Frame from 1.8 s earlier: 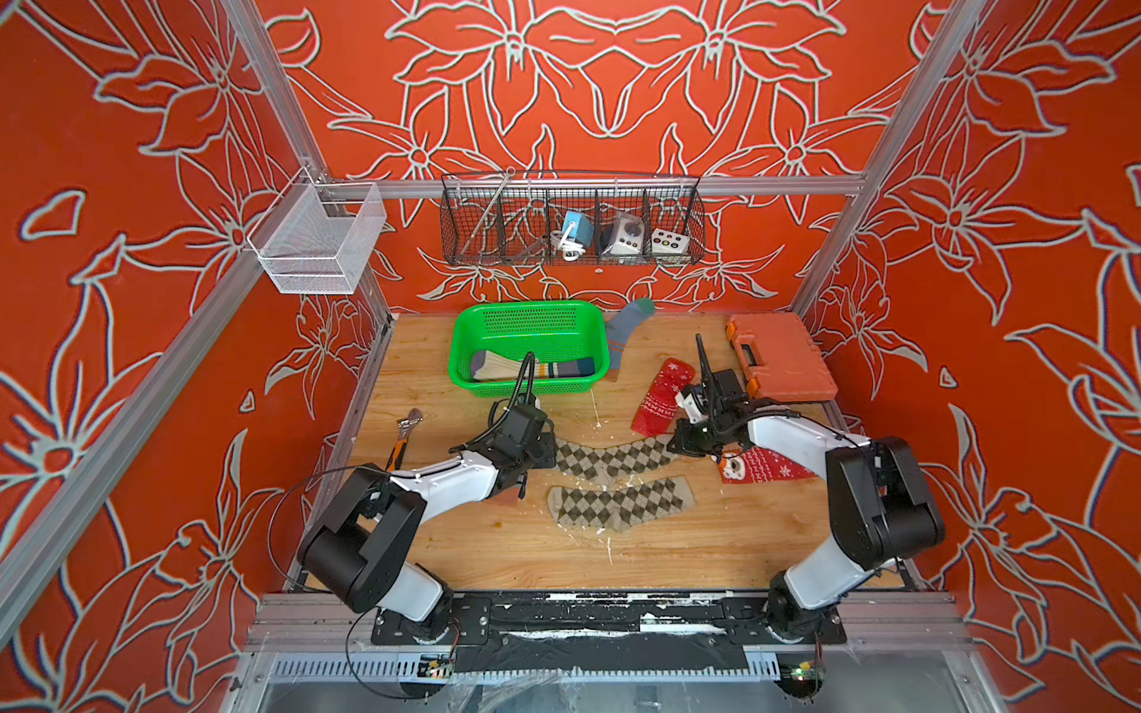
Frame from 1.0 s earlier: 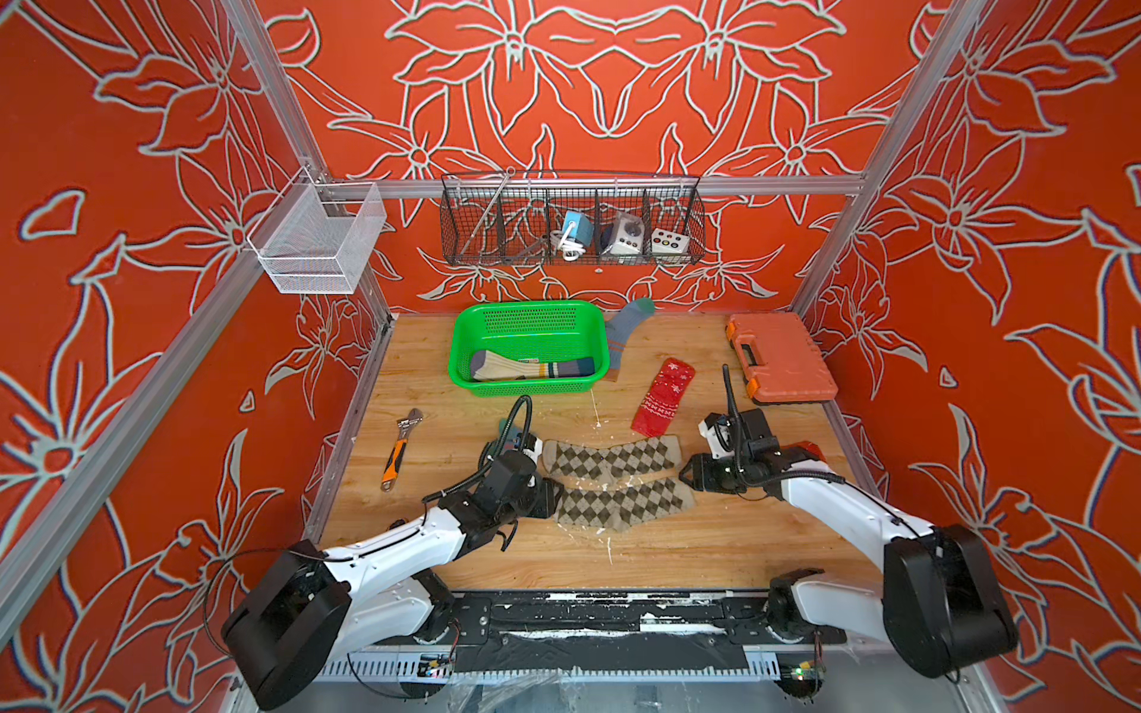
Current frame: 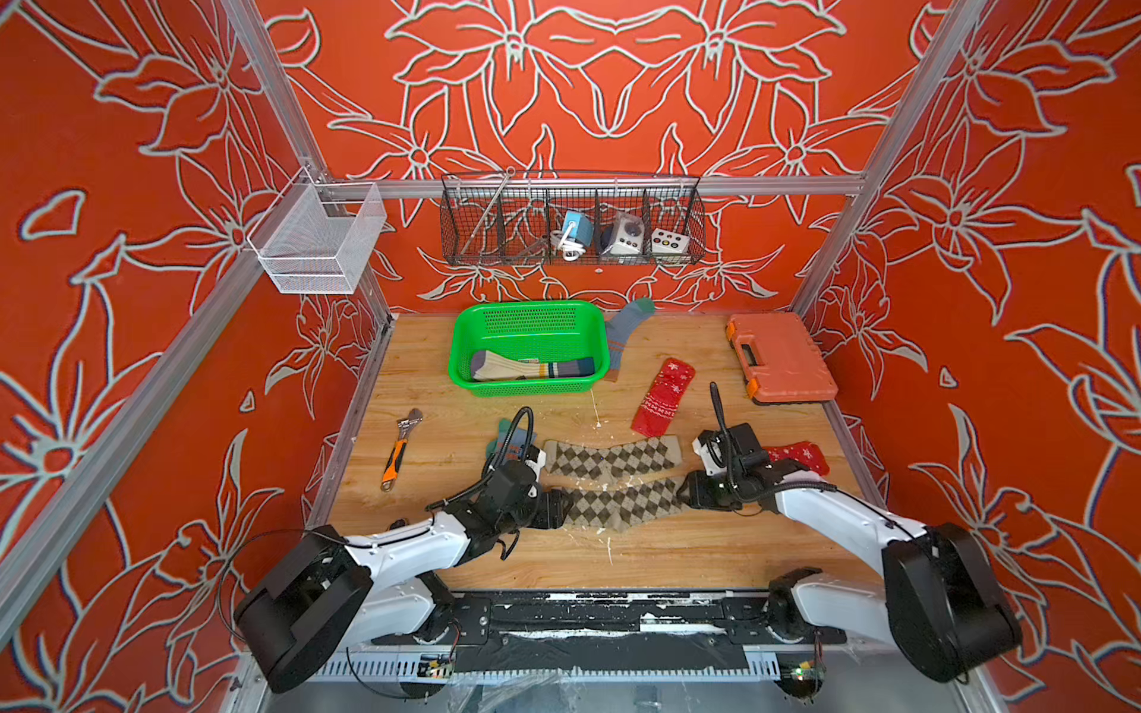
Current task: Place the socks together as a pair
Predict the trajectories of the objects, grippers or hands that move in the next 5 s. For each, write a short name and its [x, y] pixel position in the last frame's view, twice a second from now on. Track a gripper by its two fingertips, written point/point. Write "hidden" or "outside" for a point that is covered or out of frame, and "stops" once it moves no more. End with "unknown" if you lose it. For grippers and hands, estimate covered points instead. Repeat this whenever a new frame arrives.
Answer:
brown argyle sock: [619, 504] [619, 504] [619, 463] [611, 436] [611, 444] [614, 449] stops
left gripper: [574, 499]/[562, 524] [563, 503]/[560, 519] [559, 462]/[556, 477] [558, 429]/[557, 442] [559, 438]/[557, 450] [557, 446]/[555, 456] [556, 451]/[554, 461] stops
right gripper: [678, 492]/[686, 506] [685, 496]/[690, 504] [683, 450]/[688, 458] [668, 423]/[674, 432] [667, 427]/[672, 435] [668, 433]/[673, 440] [670, 439]/[675, 446] [671, 445]/[677, 452] stops

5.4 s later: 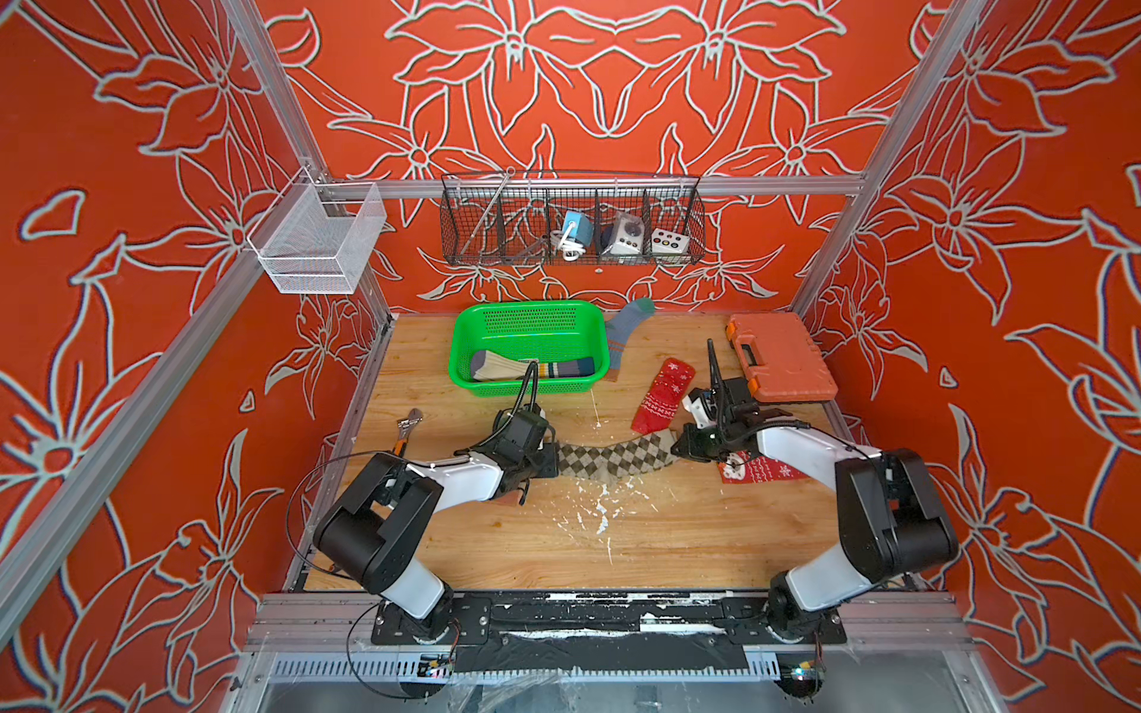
brown argyle sock: [611, 456] [608, 390] [566, 367] [540, 357] [537, 365] [530, 367] stops
brown argyle sock: [611, 458] [608, 392] [566, 369] [540, 359] [537, 367] [530, 369] stops
left gripper: [558, 456]/[556, 469] [562, 385]/[560, 397] [523, 368]/[522, 377] [498, 362]/[498, 369] [495, 369]/[496, 379] [503, 374]/[504, 391] [528, 396]/[527, 416] [559, 430]/[555, 450] [590, 463]/[583, 485] [593, 425]/[584, 453] [544, 467]/[537, 494]
right gripper: [670, 447]/[676, 453] [656, 373]/[661, 380] [605, 349]/[609, 356] [574, 343]/[578, 349] [575, 350]/[584, 359] [595, 350]/[606, 362] [614, 372]/[626, 387] [623, 408]/[639, 426] [633, 444]/[653, 465] [627, 457]/[644, 473] [589, 475]/[604, 488]

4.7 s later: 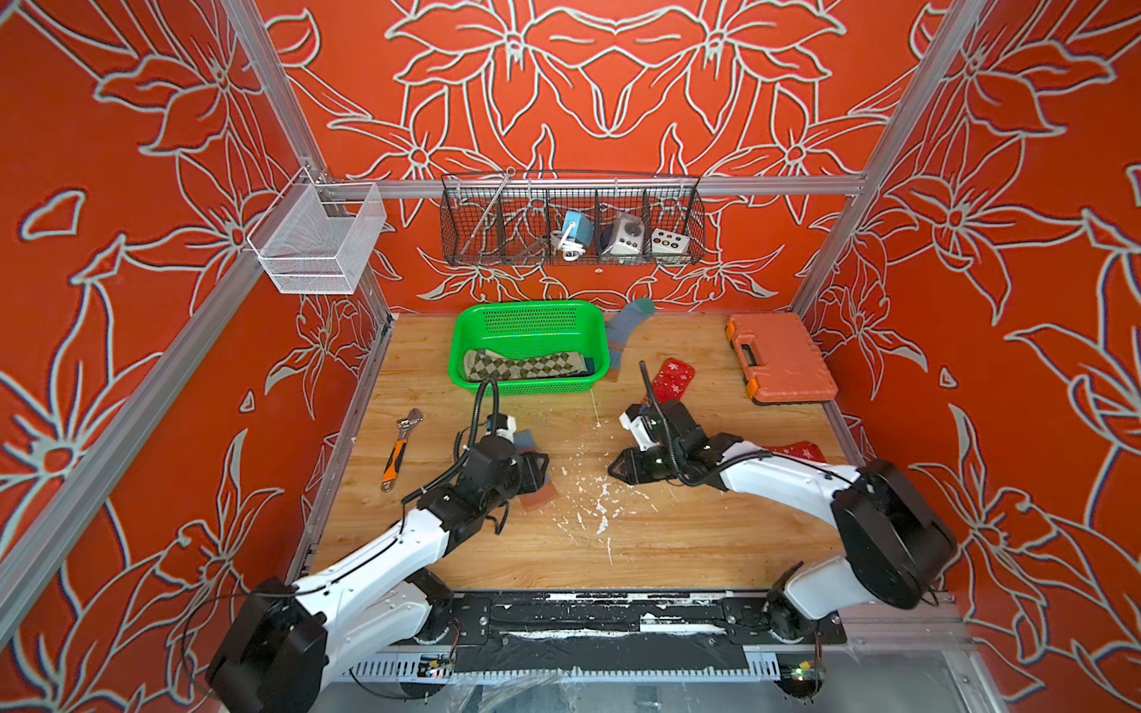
blue sock with orange cuff: [522, 467] [522, 466] [523, 465] [527, 460] [549, 445] [540, 441] [562, 467] [593, 482] stops
left gripper: [547, 458]/[540, 487] [542, 473]/[534, 499] [539, 485]/[530, 510] [535, 476]/[526, 504] [519, 462]/[513, 496] [509, 460]/[506, 495] [508, 456]/[504, 493] [521, 467]/[515, 499] [535, 456]/[529, 487] [538, 445]/[531, 478] [537, 446]/[530, 479]
right gripper: [608, 469]/[624, 481] [576, 480]/[591, 492] [552, 488]/[565, 501] [558, 475]/[567, 488] [555, 425]/[565, 435] [552, 420]/[561, 427] [604, 453]/[611, 460] [652, 463]/[661, 473] [652, 419]/[664, 431] [634, 377]/[646, 389] [618, 365]/[632, 375]

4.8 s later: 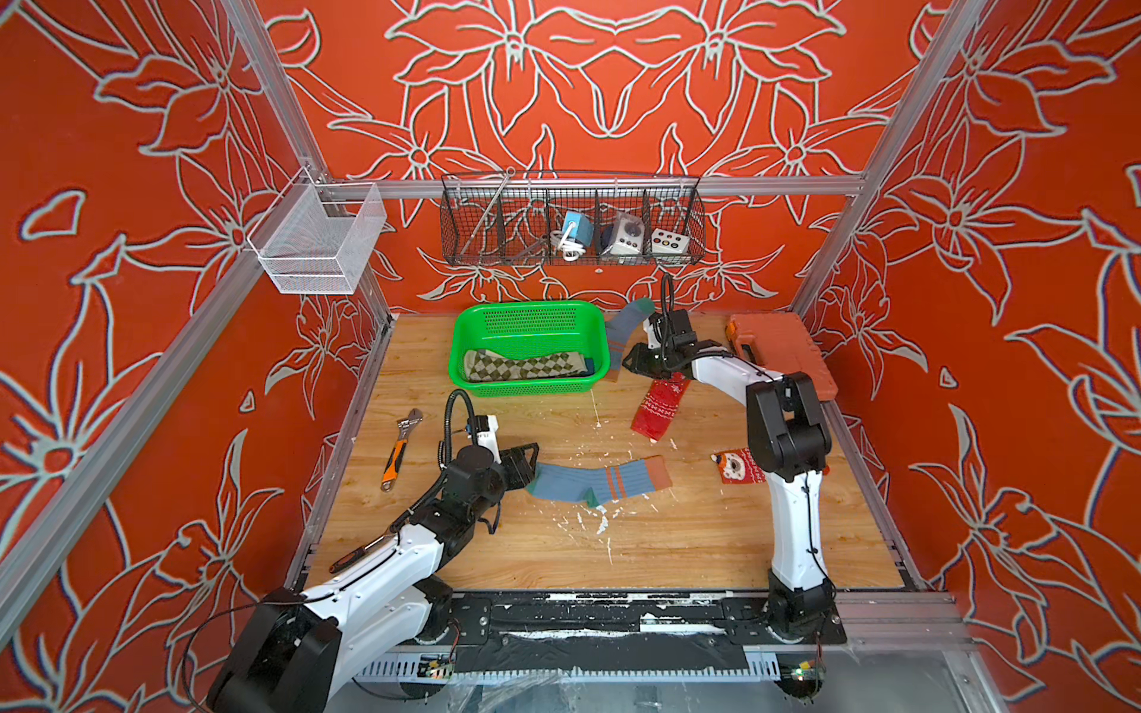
blue sock with orange cuff: [624, 333] [624, 333] [624, 333] [624, 333] [629, 354] [628, 390] [605, 421] [602, 436] [603, 427] [606, 413] [585, 415]
left gripper: [537, 446]/[530, 479] [537, 446]/[530, 479] [537, 446]/[530, 479] [535, 444]/[530, 479] [535, 444]/[530, 479] [535, 446]/[529, 479] [533, 443]/[527, 478] [527, 433]/[523, 470] [526, 420]/[524, 455] [526, 406]/[526, 438] [515, 405]/[516, 438]
right gripper: [622, 362]/[635, 373] [612, 369]/[627, 378] [613, 372]/[622, 380] [615, 374]/[622, 381] [633, 381]/[640, 388] [630, 401]/[637, 408] [606, 411]/[613, 418] [639, 416]/[646, 423] [630, 406]/[637, 413] [612, 391]/[617, 399] [600, 392]/[605, 398]

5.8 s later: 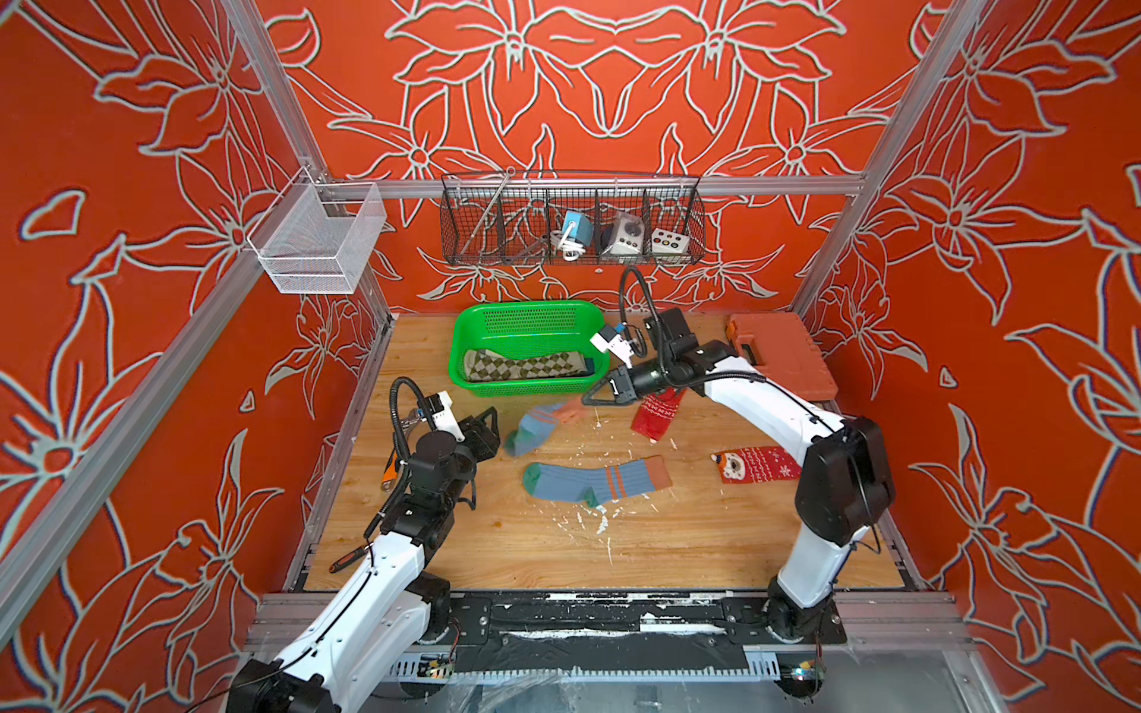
blue sock with orange cuff: [597, 481] [597, 481] [597, 481] [597, 481] [597, 481] [597, 481] [597, 481] [597, 481] [601, 438] [597, 430] [597, 426]
blue sock with orange cuff: [544, 424] [567, 442] [588, 460] [592, 463] [592, 460] [590, 445] stops
left gripper: [494, 408]/[497, 446] [511, 422]/[511, 447] [527, 434]/[524, 448] [536, 441]/[533, 452] [535, 444]/[531, 455] [533, 438]/[530, 450] [537, 453]/[533, 467] [542, 474]/[537, 488] [550, 432]/[544, 446] [547, 421]/[544, 435] [544, 417]/[540, 431]
right gripper: [583, 397]/[588, 403] [622, 398]/[630, 406] [654, 397]/[668, 409] [656, 434]/[668, 442] [651, 446]/[659, 452] [651, 423]/[658, 429] [653, 442]/[661, 448] [656, 471]/[665, 478] [654, 421]/[661, 428] [647, 406]/[654, 414] [647, 404]/[654, 411]

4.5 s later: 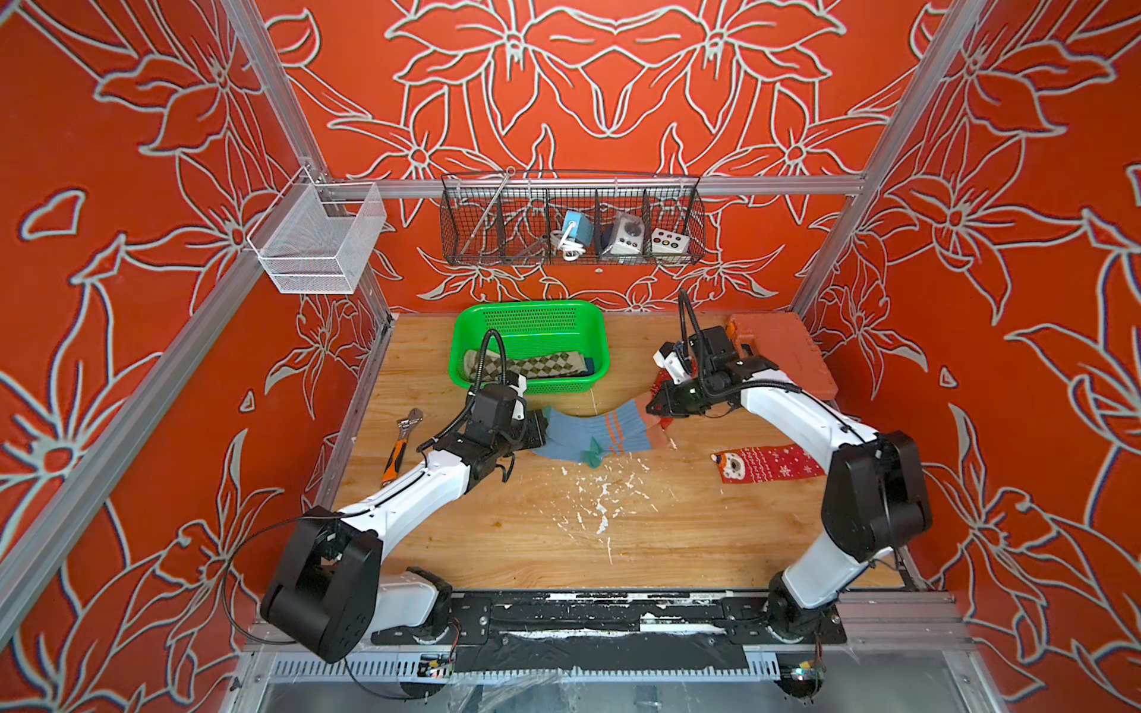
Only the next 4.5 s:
blue sock with orange cuff: [597, 430] [597, 426] [597, 430] [596, 438] [594, 444] [594, 444] [594, 438] [582, 364] [547, 350] [530, 352]
blue sock with orange cuff: [590, 444] [590, 444] [590, 444] [590, 444] [590, 444] [590, 444] [593, 439] [582, 368] [547, 352] [530, 354]
left gripper: [547, 421]/[544, 435] [544, 417]/[540, 431] [542, 420]/[538, 433] [543, 428]/[538, 441] [543, 436]/[538, 450] [541, 443]/[537, 457] [540, 430]/[537, 443] [529, 354]/[527, 368] [507, 336]/[505, 349] [486, 351]/[484, 362]
right gripper: [647, 406]/[654, 414] [647, 404]/[654, 411] [649, 411]/[656, 418] [651, 421]/[659, 427] [653, 426]/[660, 432] [653, 432]/[660, 437] [653, 424]/[660, 429] [639, 351]/[647, 358] [591, 333]/[598, 340] [568, 330]/[575, 338]

